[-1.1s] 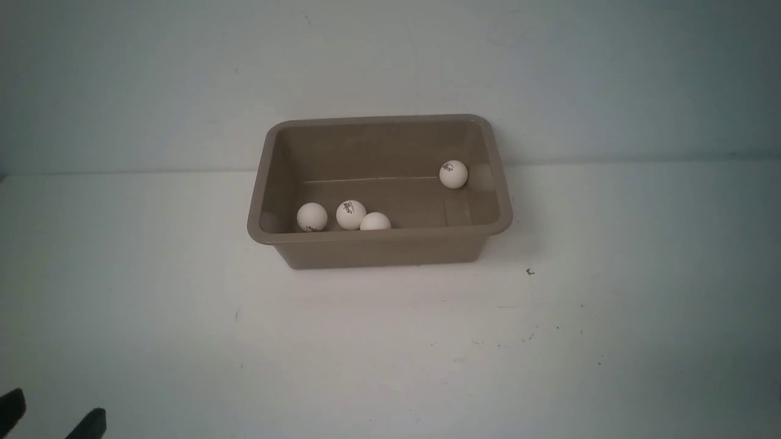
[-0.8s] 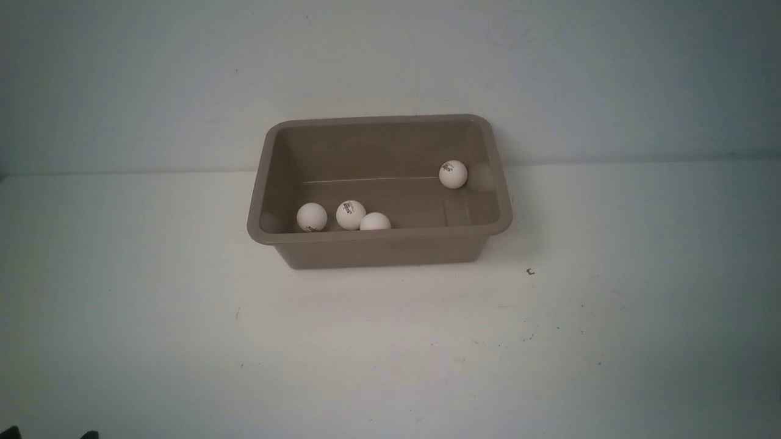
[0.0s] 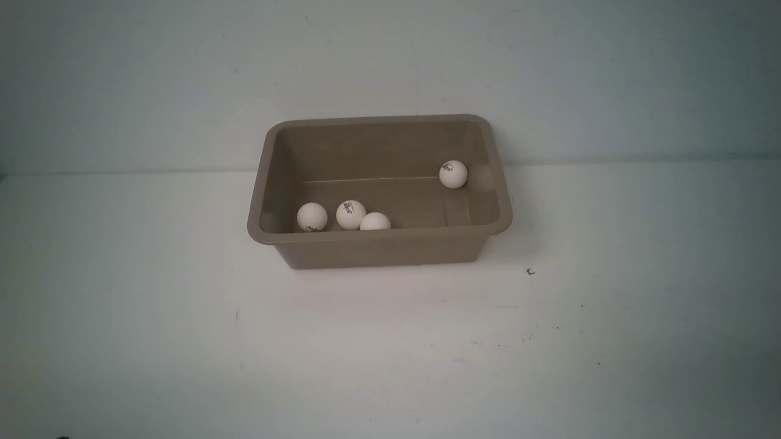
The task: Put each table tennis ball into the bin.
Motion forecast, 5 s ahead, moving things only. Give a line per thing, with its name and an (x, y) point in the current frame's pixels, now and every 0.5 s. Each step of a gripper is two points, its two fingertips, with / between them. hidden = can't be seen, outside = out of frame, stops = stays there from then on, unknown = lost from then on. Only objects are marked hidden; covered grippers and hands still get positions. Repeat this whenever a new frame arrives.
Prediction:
robot's right gripper: outside outside outside (771, 345)/outside (755, 294)/outside (710, 411)/(771, 360) outside outside outside stops

